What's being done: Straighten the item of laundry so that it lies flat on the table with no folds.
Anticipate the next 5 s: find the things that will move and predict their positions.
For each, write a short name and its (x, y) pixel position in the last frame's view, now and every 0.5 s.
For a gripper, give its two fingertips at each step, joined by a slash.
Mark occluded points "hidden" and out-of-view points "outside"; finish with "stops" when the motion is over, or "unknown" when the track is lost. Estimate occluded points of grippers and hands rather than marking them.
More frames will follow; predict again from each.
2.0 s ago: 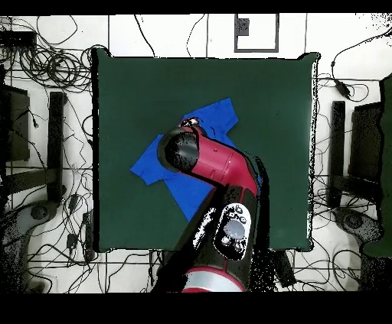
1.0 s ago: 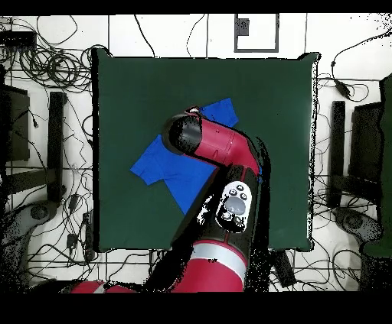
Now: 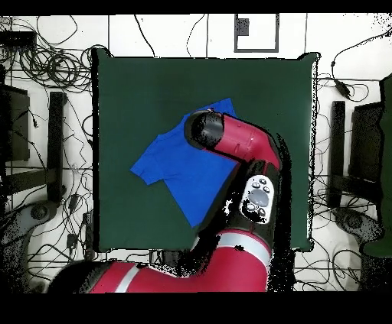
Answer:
gripper: (218, 119)/(225, 129) (251, 118)/(257, 129) (252, 113)/(258, 124) (243, 109)/(250, 120) (246, 106)/(253, 117) (243, 113)/(250, 123) (239, 117)/(246, 127) (238, 118)/(245, 127) (235, 117)/(243, 126) (235, 113)/(242, 123) (234, 113)/(241, 122)

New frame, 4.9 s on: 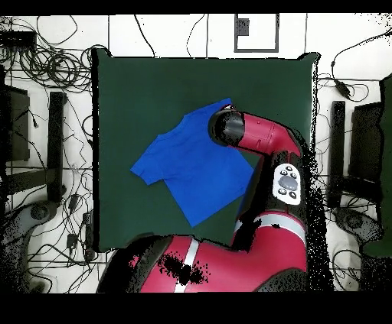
gripper: (234, 112)/(242, 122) (232, 118)/(239, 127) (231, 120)/(238, 129) (231, 120)/(238, 128) (236, 116)/(244, 124) (240, 111)/(248, 120) (239, 109)/(247, 118) (240, 109)/(247, 118) (239, 112)/(247, 121) (234, 121)/(242, 129) (233, 124)/(240, 132)

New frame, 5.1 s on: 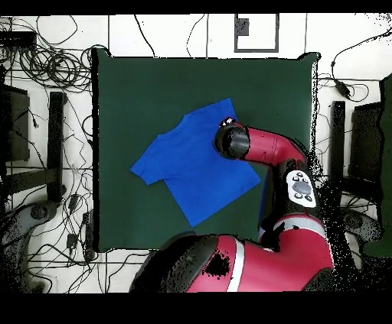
gripper: (233, 124)/(240, 132) (232, 122)/(240, 130) (232, 122)/(240, 130) (232, 121)/(240, 129) (235, 118)/(243, 126) (236, 117)/(245, 126) (222, 126)/(231, 135) (205, 134)/(213, 142) (194, 135)/(203, 144) (188, 137)/(196, 146) (169, 137)/(178, 146)

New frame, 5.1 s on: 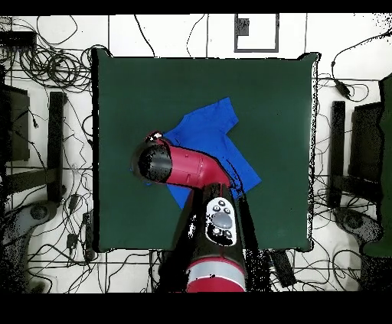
gripper: (164, 137)/(173, 146) (159, 141)/(168, 150) (160, 144)/(168, 154) (161, 144)/(169, 153) (156, 144)/(164, 153) (149, 145)/(157, 154) (150, 150)/(158, 159) (151, 154)/(158, 163) stops

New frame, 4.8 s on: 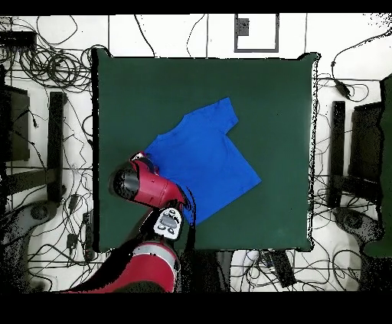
gripper: (150, 156)/(156, 165) (150, 155)/(156, 164) (150, 153)/(156, 162) (150, 153)/(156, 162) (150, 152)/(156, 162) (148, 151)/(154, 161) (138, 146)/(145, 156) (137, 147)/(144, 158) (146, 151)/(152, 161) (153, 153)/(159, 163) (156, 154)/(162, 165)

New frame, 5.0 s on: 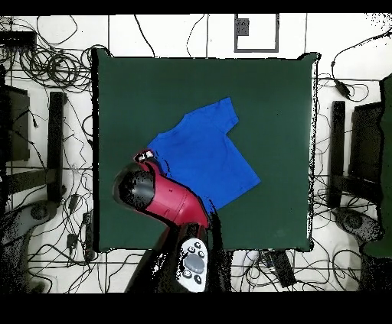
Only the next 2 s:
gripper: (156, 154)/(162, 165) (168, 153)/(175, 164) (205, 133)/(212, 145) (247, 118)/(254, 130) (260, 116)/(268, 128)

